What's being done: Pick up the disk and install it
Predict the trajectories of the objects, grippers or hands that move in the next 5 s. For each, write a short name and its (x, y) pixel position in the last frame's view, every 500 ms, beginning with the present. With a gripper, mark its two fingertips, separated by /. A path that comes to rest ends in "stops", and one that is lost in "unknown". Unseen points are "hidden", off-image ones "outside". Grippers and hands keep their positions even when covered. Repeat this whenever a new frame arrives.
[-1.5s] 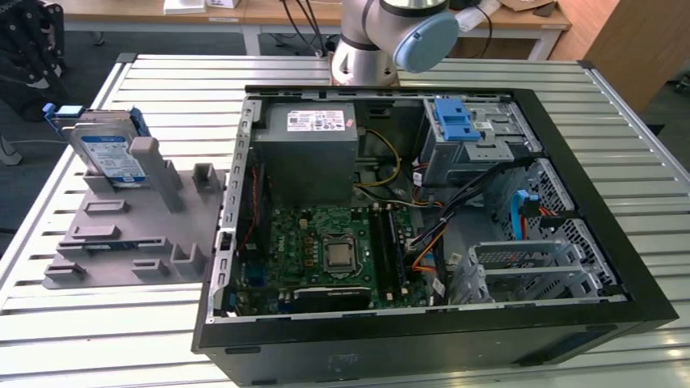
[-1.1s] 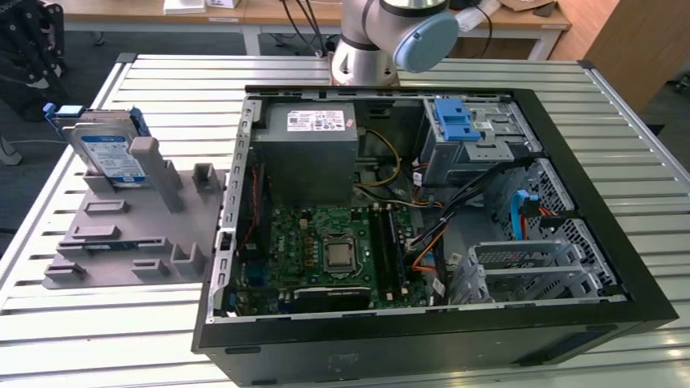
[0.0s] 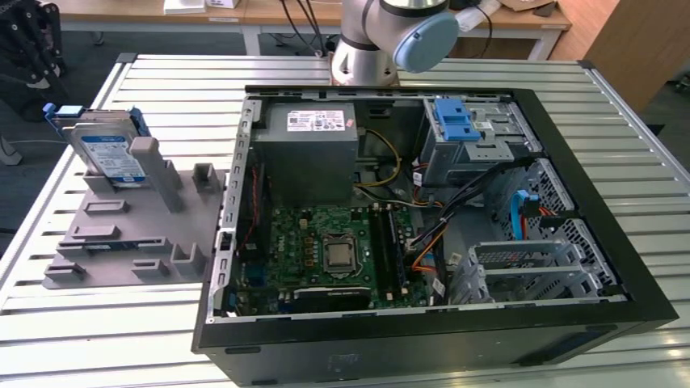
gripper: (60, 101)/(59, 101) (60, 101)/(59, 101) (60, 101)/(59, 101) (59, 101)/(59, 101) (59, 100)/(58, 100) (58, 101)/(57, 101) (61, 96)/(54, 106) (63, 93)/(51, 109) (63, 93)/(52, 109) (64, 95)/(53, 111) (68, 99)/(57, 115)

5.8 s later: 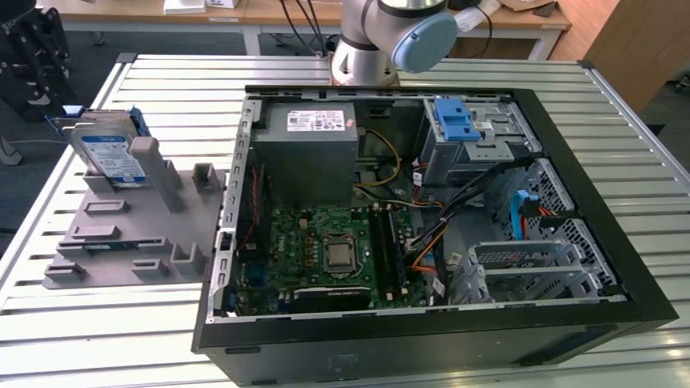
gripper: (69, 101)/(58, 117) (69, 101)/(58, 117) (70, 101)/(59, 117) (72, 105)/(62, 121) (74, 104)/(63, 120) (74, 104)/(64, 120) (75, 105)/(62, 125) (78, 109)/(66, 128) stops

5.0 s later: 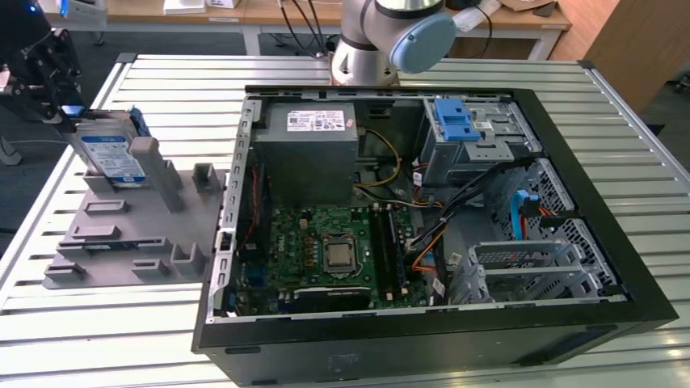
gripper: (81, 114)/(69, 133) (82, 116)/(71, 136) (83, 120)/(72, 139) (83, 121)/(72, 140) (84, 121)/(72, 140) (84, 121)/(73, 140) (86, 124)/(75, 143) stops

